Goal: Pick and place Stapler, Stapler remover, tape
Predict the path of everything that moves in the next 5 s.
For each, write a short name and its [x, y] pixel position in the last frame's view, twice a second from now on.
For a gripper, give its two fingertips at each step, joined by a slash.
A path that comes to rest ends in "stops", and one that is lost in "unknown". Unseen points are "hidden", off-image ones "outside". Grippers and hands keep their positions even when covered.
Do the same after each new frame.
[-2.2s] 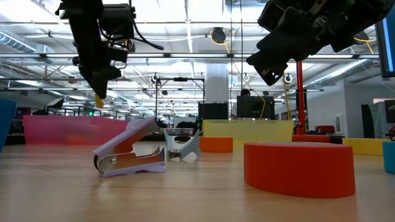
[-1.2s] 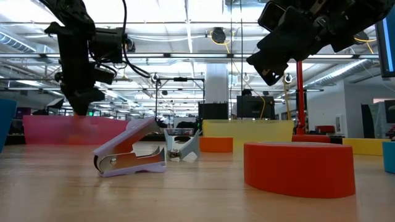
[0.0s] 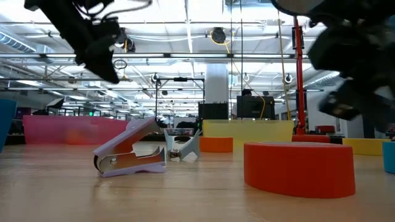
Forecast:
robot's left gripper: [117, 84]/[121, 83] [126, 72]/[128, 71] [136, 55]/[137, 52] [123, 69]/[122, 65] [121, 61]/[120, 56] stops
robot's right gripper: outside/[377, 126] outside outside outside outside outside outside outside outside outside outside

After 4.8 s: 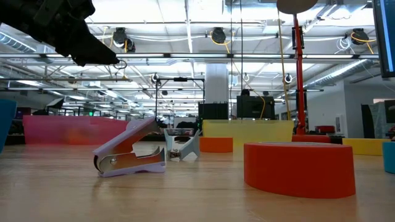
robot's left gripper: [120, 60]/[118, 56] [120, 60]/[118, 56] [120, 60]/[118, 56] [120, 60]/[118, 56] [120, 60]/[118, 56] [120, 60]/[118, 56] [120, 59]/[118, 55] [135, 33]/[130, 24] [144, 13]/[137, 2] outside outside
robot's right gripper: outside outside outside outside outside outside outside outside [227, 29]/[225, 31] outside outside

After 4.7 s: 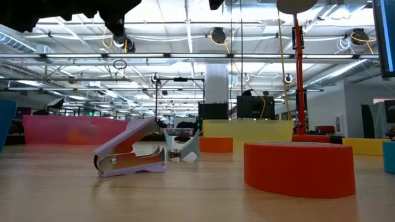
small green stapler: hidden hidden hidden hidden hidden hidden hidden hidden [153, 19] [127, 75] [119, 97]
robot's left gripper: outside outside outside outside outside outside outside outside [168, 18]/[168, 15] [131, 83]/[134, 84] [115, 108]/[119, 108]
robot's right gripper: outside outside outside outside outside outside/[156, 1] [156, 1]/[157, 4] [156, 9]/[157, 14] [161, 29]/[162, 35] [182, 49]/[181, 52] [233, 34]/[229, 38]

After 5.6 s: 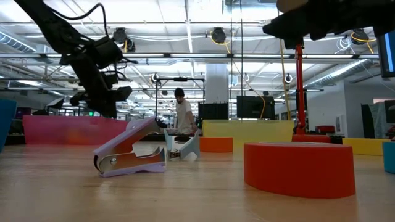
small green stapler: [109, 123] [104, 131] [101, 135] stops
robot's left gripper: [113, 118]/[117, 118] [112, 127]/[116, 127] [109, 129]/[117, 128] [116, 114]/[126, 111] [140, 85]/[146, 78] [158, 52]/[158, 42] [154, 56]/[151, 44] stops
robot's right gripper: [269, 24]/[264, 29] [270, 25]/[265, 30] [270, 25]/[265, 30] [271, 27]/[265, 34] [291, 74]/[287, 79] [343, 103]/[338, 109] [341, 99]/[338, 106] [335, 92]/[331, 100] [349, 110]/[349, 113] [373, 135]/[376, 134] [368, 135]/[372, 136]

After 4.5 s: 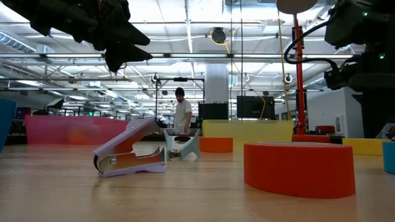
yellow tape roll: [367, 147] [367, 147] [367, 147] [375, 147] [375, 147] [373, 147] [368, 138] [269, 38] [231, 15] [215, 27] [212, 22]
robot's left gripper: [153, 56]/[151, 42] [153, 55]/[151, 43] [154, 55]/[151, 43] [154, 54]/[151, 44] [154, 54]/[151, 44] [154, 54]/[151, 44] [154, 52]/[151, 41] [157, 23]/[151, 7] [178, 14]/outside [201, 15]/outside [201, 17]/[201, 1]
robot's right gripper: [373, 135]/[376, 134] [368, 135]/[372, 136] [369, 142]/[373, 142] [385, 162]/[389, 160] [382, 161]/[385, 160] [381, 160]/[383, 159] [370, 153]/[371, 153] [257, 45]/[257, 48] [224, 27]/[224, 29] [209, 34]/[209, 36] [209, 29]/[209, 31]

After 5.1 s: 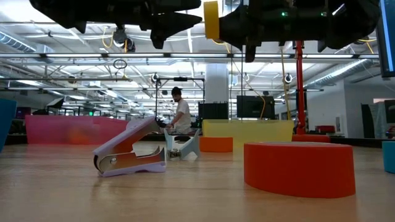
yellow tape roll: [212, 20] [207, 14] [195, 18] [180, 27] [163, 43] [119, 56] hidden hidden hidden hidden hidden
robot's left gripper: [201, 18]/[201, 2] [203, 13]/outside [203, 10]/outside [202, 22]/[201, 14] [190, 42]/[189, 40] [142, 61]/[143, 59] [71, 65]/[72, 62] outside outside outside outside
robot's right gripper: [208, 28]/[209, 30] [203, 21]/[204, 23] [196, 25]/[196, 27] [182, 34]/[183, 36] [184, 56]/[186, 60] [209, 62]/[209, 65] [241, 45]/[238, 49] [264, 36]/[260, 42] [264, 34]/[260, 41] [264, 34]/[260, 40] [264, 31]/[260, 38]

